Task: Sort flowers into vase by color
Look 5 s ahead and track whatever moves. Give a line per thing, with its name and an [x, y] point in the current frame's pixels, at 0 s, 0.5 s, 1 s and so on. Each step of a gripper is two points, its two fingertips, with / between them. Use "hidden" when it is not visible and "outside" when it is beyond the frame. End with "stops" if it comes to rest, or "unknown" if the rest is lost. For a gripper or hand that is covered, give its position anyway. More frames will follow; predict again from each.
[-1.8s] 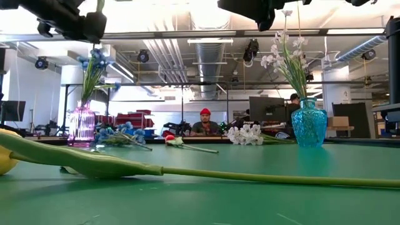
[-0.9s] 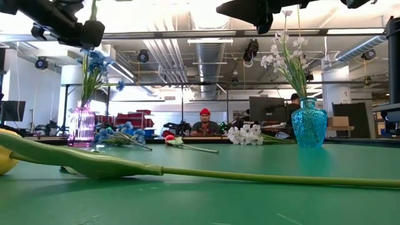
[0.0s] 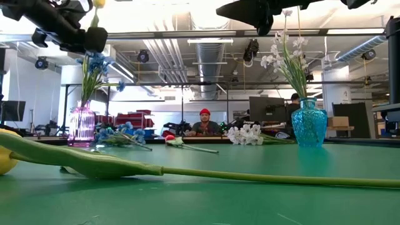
yellow tulip: [91, 52] [91, 57] [91, 66] [93, 68] [94, 70] stops
robot's left gripper: [92, 54]/[92, 54] [91, 61]/[91, 61] [91, 62]/[95, 62] [87, 60]/[101, 59] [88, 52]/[103, 49] [87, 45]/[98, 37] [105, 8]/outside outside [87, 21]/outside [85, 45]/[70, 33] [78, 85]/[62, 80]
robot's right gripper: outside/[215, 13] outside/[215, 13] outside/[215, 12] outside/[215, 12] outside/[215, 13] [226, 55]/[233, 67] [269, 78]/[273, 92] [312, 95]/[317, 107] [279, 124]/[281, 130] [226, 143]/[233, 142] [174, 129]/[185, 129]

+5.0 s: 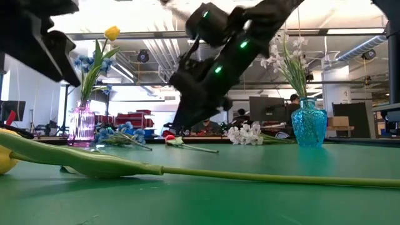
yellow tulip: [96, 71] [96, 71] [96, 71] [96, 71] [96, 71] [96, 71] [96, 71] [96, 68] [96, 63] [96, 58] [118, 44]
robot's left gripper: [78, 85]/[62, 80] [73, 101]/[60, 101] [98, 61]/[99, 64] [94, 4]/[105, 7] [90, 21]/[102, 24] [96, 31]/[107, 38] [107, 40]/[116, 45] [108, 41]/[117, 46] [111, 41]/[115, 42] [110, 24]/[114, 25] outside
robot's right gripper: [174, 129]/[185, 129] [172, 139]/[183, 138] [167, 125]/[177, 124] [163, 109]/[173, 110] [159, 105]/[170, 106] stops

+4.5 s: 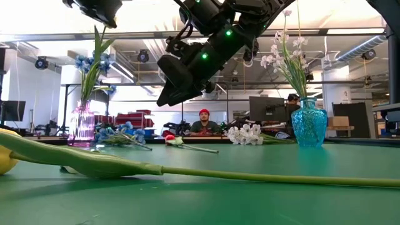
yellow tulip: [96, 58] [118, 44] [140, 30] [162, 16] [171, 32] [183, 42] [202, 40] [256, 41] [294, 25] [312, 27] [310, 29]
robot's left gripper: [110, 24]/[114, 25] outside outside outside outside outside outside [174, 6]/outside [171, 12]/[173, 7] [171, 17]/[174, 12] [172, 18]/[175, 14]
robot's right gripper: [158, 105]/[168, 105] [158, 105]/[168, 105] [183, 96]/[190, 96] [214, 55]/[217, 61] [190, 9]/[195, 20] [169, 32]/[178, 40] [185, 38]/[186, 38] [251, 41]/[251, 41] [286, 22]/[287, 22] [304, 28]/[304, 28] [304, 30]/[304, 30]

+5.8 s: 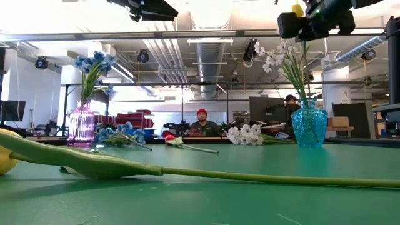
yellow tulip: [303, 50] [303, 50] [301, 50] [299, 50] [295, 50] [292, 47] [295, 49] [299, 56] [304, 63] [313, 65] [317, 65]
robot's left gripper: [172, 19]/[175, 15] [169, 28]/[172, 23] [151, 59]/[153, 56] [143, 91]/[147, 90] [139, 108]/[149, 111] [135, 91]/[140, 93] [125, 53]/[121, 46] [120, 44]/[115, 35] [121, 45]/[116, 36] stops
robot's right gripper: [295, 42]/[299, 41] [295, 39]/[308, 38] [288, 32]/[305, 33] [285, 25]/[301, 29] [284, 16]/[298, 24] [285, 12]/[298, 21] outside/[298, 2] [297, 12]/[309, 15] [299, 37]/[315, 37] [306, 60]/[321, 60] [325, 47]/[346, 56]

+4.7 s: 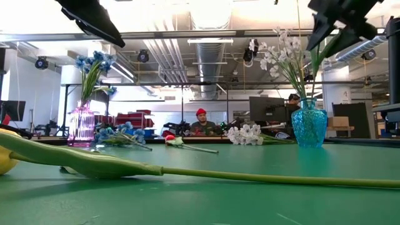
red rose: [186, 145] [186, 145] [186, 145] [186, 145] [186, 145] [186, 145] [186, 145] [186, 145] [180, 146] [173, 136] [176, 81]
robot's left gripper: [122, 45]/[119, 38] [123, 44]/[118, 38] [122, 45]/[116, 40] [122, 46]/[116, 41] [119, 48]/[113, 45] [129, 6]/[131, 3] outside outside outside outside [111, 2]/outside
robot's right gripper: [309, 52]/[326, 58] [324, 39]/[344, 50] [337, 8]/[358, 29] [351, 11]/[374, 37] outside/[331, 30] [232, 57]/[248, 80] [167, 110]/[186, 114] [164, 144]/[183, 142] [175, 151]/[178, 151] [175, 135]/[175, 135] [177, 80]/[177, 80]

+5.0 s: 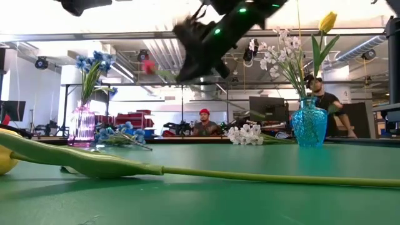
red rose: [176, 81] [167, 55] [158, 29] [149, 25] [139, 26] [126, 27] [88, 24] [82, 24] [83, 28] [85, 32] [88, 35]
robot's left gripper: [111, 2]/outside [126, 6]/outside outside outside outside [125, 18]/[125, 18] [93, 7]/[93, 7] [87, 7]/[87, 7] [89, 10]/[89, 10] [93, 19]/[93, 19] [92, 22]/[92, 22]
robot's right gripper: [177, 80]/[177, 80] [172, 33]/[172, 34] [149, 4]/[149, 4] [142, 11]/[142, 11] [141, 10]/[144, 14] [146, 12]/[154, 25] [148, 21]/[156, 33] [147, 21]/[156, 34] [148, 26]/[157, 39] stops

